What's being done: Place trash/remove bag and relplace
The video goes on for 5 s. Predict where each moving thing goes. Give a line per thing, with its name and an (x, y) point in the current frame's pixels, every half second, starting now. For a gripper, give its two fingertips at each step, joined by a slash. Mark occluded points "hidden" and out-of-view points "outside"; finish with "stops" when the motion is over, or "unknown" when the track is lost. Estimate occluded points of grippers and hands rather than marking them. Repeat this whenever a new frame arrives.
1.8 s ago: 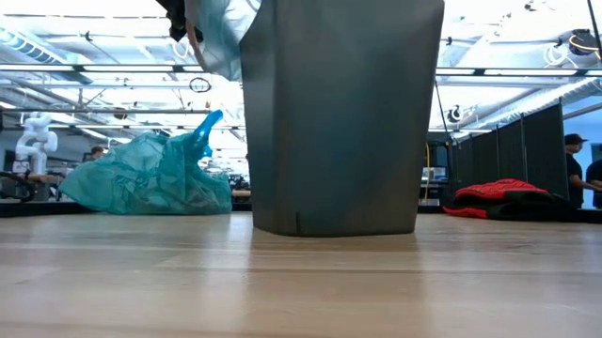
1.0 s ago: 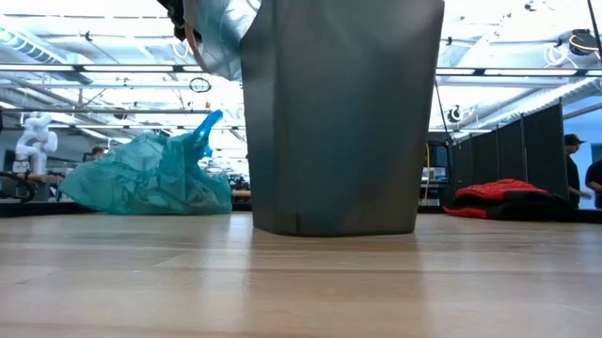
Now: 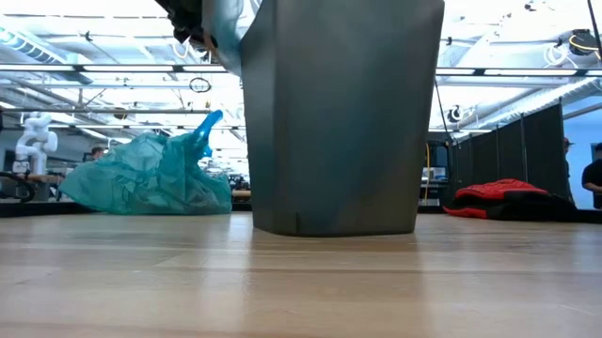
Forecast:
dark gray trash bin: (339, 101) (339, 101) (339, 101) (342, 101) (345, 101) (349, 101) stops
pale blue bin liner: (306, 23) (309, 27) (307, 25) (311, 26) (315, 28) (321, 29) (322, 29) (322, 29) (322, 29) (323, 29) (331, 29)
robot's left gripper: (242, 57)/(245, 55) (241, 89)/(241, 89) (227, 53)/(230, 51) (268, 45)/(268, 45) (277, 86)/(277, 86) (269, 107)/(269, 107) stops
robot's right gripper: (377, 89)/(377, 89) (376, 94)/(376, 94) (377, 94)/(377, 94) (376, 94)/(376, 94) (378, 93)/(378, 93) (389, 103)/(389, 103) (413, 69)/(413, 69) outside outside/(363, 13) outside outside

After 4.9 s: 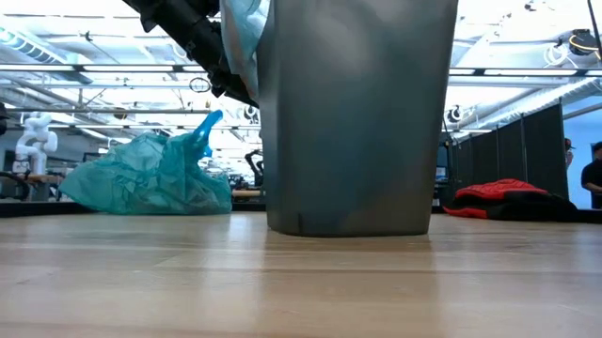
dark gray trash bin: (354, 101) (354, 101) (354, 101) (355, 101) (355, 101) (356, 101) (356, 101) (355, 101) (364, 102) (371, 102) (367, 107)
pale blue bin liner: (329, 29) (337, 29) (343, 29) (346, 30) (349, 30) (350, 30) (350, 30) (348, 31) (357, 32) (365, 32) (364, 38)
robot's right gripper: outside outside (480, 3)/(480, 3) (464, 48)/(462, 49) outside outside outside outside outside outside outside

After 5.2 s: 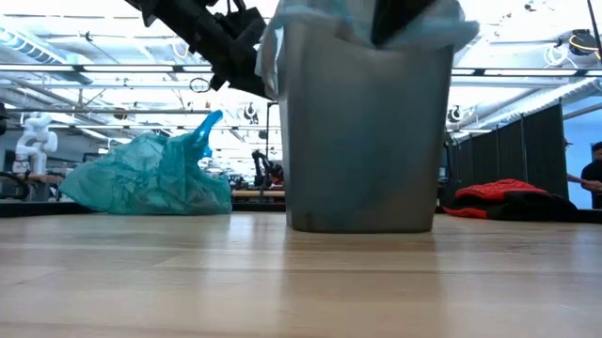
dark gray trash bin: (364, 110) (370, 106) (372, 104) (375, 102) (377, 100) (377, 100) (377, 100) (378, 100) (380, 100) stops
pale blue bin liner: (362, 41) (366, 36) (368, 33) (370, 30) (372, 27) (374, 28) (376, 28) (380, 30) (385, 33) (387, 38) (391, 37)
robot's left gripper: (273, 99)/(273, 99) (279, 108)/(279, 108) (262, 93)/(262, 93) (261, 72)/(261, 72) (267, 46)/(267, 46) (279, 80)/(279, 80) (279, 84)/(279, 84) (279, 84)/(279, 84) (278, 86)/(278, 86) stops
robot's right gripper: (372, 37)/(372, 37) outside outside outside outside outside outside outside outside (499, 26)/(499, 26) outside

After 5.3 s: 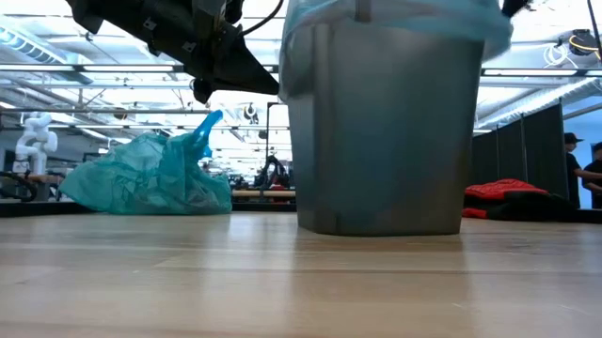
pale blue bin liner: (391, 39) (395, 36) (394, 38) (391, 41) (388, 43) (390, 43) (393, 46) (394, 50) (393, 51) stops
robot's left gripper: (277, 89)/(277, 89) (276, 90)/(276, 90) (276, 88)/(276, 88) (291, 70)/(291, 70) (269, 113)/(269, 113) (272, 55)/(272, 55) (304, 93)/(304, 93) (305, 119)/(305, 119) (303, 115)/(303, 115) (280, 127)/(280, 127) (260, 105)/(260, 105)
robot's right gripper: (505, 11)/(505, 11) outside outside/(539, 2) (497, 30)/(497, 30) (504, 74)/(504, 74) (486, 41)/(486, 41) (452, 75)/(452, 75) (448, 97)/(448, 97) (452, 116)/(452, 116) (458, 80)/(458, 80) (451, 63)/(451, 63)

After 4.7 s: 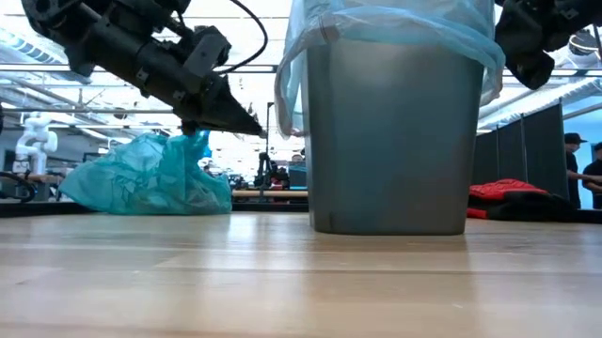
dark gray trash bin: (391, 103) (391, 103) (380, 102) (364, 100) (360, 99) (345, 97) (296, 94) (281, 94) stops
pale blue bin liner: (389, 53) (389, 53) (378, 50) (361, 44) (359, 42) (344, 38) (295, 26) (281, 23) (281, 23) (278, 23) (274, 24)
robot's left gripper: (263, 128)/(263, 128) (275, 91)/(275, 91) (297, 118)/(297, 118) (295, 144)/(295, 144) (294, 146)/(294, 146) (281, 114)/(281, 114) (254, 78)/(254, 78) (225, 3)/(225, 3) (212, 15)/(212, 15) (211, 24)/(211, 24) (211, 24)/(211, 24)
robot's right gripper: (459, 71)/(459, 71) (446, 66)/(446, 66) (420, 87)/(420, 87) (426, 138)/(426, 138) (436, 103)/(436, 103) (420, 87)/(420, 87) (427, 49)/(427, 49) outside outside (305, 18)/(305, 18) (294, 51)/(294, 51)

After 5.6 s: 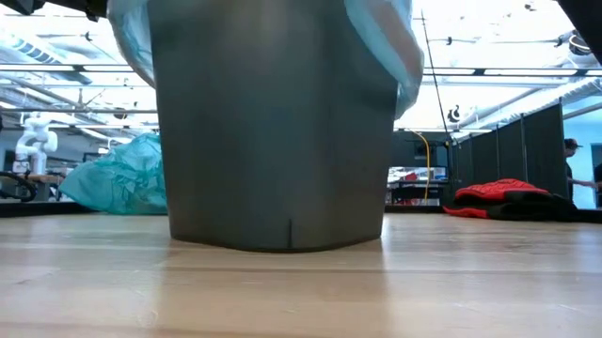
dark gray trash bin: (275, 95) (278, 92) (280, 93) (283, 96) (283, 96) (283, 96) (281, 96) (280, 96) (279, 96) (291, 98) (308, 101)
pale blue bin liner: (269, 24) (273, 23) (275, 24) (278, 26) (279, 27) (279, 27) (278, 27) (276, 26) (276, 26) (287, 32) (305, 41)
robot's left gripper: (211, 24)/(211, 24) (211, 24)/(211, 24) (211, 25)/(211, 25) (211, 25)/(211, 25) (211, 25)/(211, 25) (211, 24)/(211, 24) (211, 23)/(211, 23) (211, 29)/(211, 29) (207, 60)/(207, 60) (219, 68)/(219, 68) (232, 84)/(232, 84)
robot's right gripper: (283, 52)/(283, 52) (269, 49)/(269, 49) (269, 82)/(269, 82) (272, 113)/(272, 113) (277, 157)/(277, 157) (279, 171)/(279, 171) (264, 107)/(264, 107) (263, 30)/(263, 31) outside (386, 48)/(386, 48) (404, 41)/(404, 41)

